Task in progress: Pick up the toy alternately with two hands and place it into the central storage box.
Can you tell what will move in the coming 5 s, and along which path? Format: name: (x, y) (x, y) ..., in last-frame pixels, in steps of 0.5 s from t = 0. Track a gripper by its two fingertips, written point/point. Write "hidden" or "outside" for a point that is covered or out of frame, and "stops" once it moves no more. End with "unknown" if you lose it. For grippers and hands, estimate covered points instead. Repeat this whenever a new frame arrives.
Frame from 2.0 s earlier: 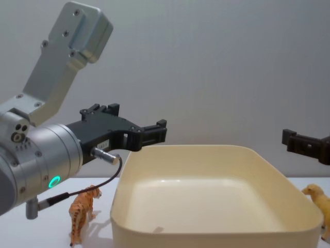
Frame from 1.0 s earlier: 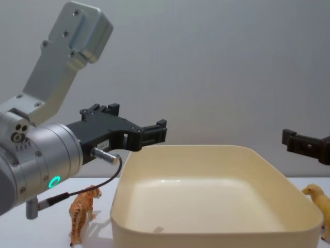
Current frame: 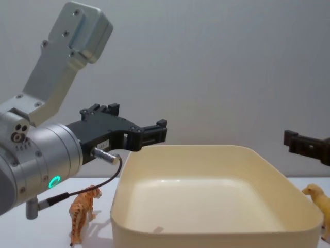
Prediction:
black panther toy: hidden hidden hidden hidden hidden hidden hidden hidden hidden (295, 103) (239, 181)
right gripper: (287, 138)/(329, 133) (312, 154)/(329, 148) outside outside outside outside outside outside outside (284, 115)/(293, 110) (228, 123)/(248, 117)

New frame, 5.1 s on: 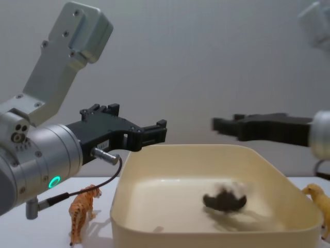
black panther toy: (225, 200) (223, 210) stops
yellow sheep toy: (323, 208) (323, 208) (323, 208) (323, 208) (323, 208) (323, 208) (323, 208) (323, 208) (323, 204) (322, 198) (318, 152)
right gripper: (214, 125)/(237, 119) (189, 131)/(221, 124) (230, 129)/(267, 121) (277, 130)/(317, 121) outside outside outside (320, 225)/(329, 209) (318, 221)/(329, 209) (316, 209)/(329, 204) (311, 163)/(324, 158)

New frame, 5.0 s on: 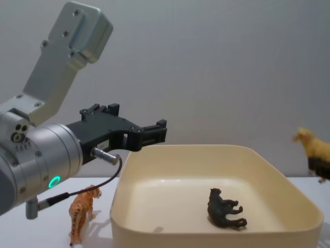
black panther toy: (224, 210) (219, 209) (208, 207) (204, 208) stops
yellow sheep toy: (318, 152) (289, 161) (265, 213) (259, 222) stops
left gripper: (115, 110)/(163, 128) (115, 110)/(163, 128) (115, 110)/(163, 128) (114, 111)/(162, 129) (111, 113)/(159, 130) (74, 137)/(125, 149) (59, 170)/(109, 178) (54, 193)/(103, 201) (54, 204)/(101, 212) (62, 205)/(96, 212) (69, 205)/(90, 210)
right gripper: (311, 163)/(324, 158) (271, 136)/(287, 131) (231, 127)/(255, 120) (234, 125)/(265, 116) (274, 126)/(308, 115) (295, 126)/(326, 116) (303, 126)/(329, 116) stops

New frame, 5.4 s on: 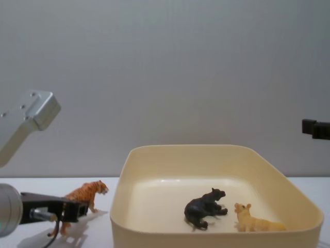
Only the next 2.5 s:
orange tiger toy: (80, 203) (83, 167) (110, 136) (150, 117) (167, 177) (171, 209)
left gripper: (76, 205)/(86, 209) (80, 169)/(89, 173) (107, 137)/(116, 141) (147, 118)/(155, 122) (162, 109)/(183, 117) (160, 105)/(190, 116)

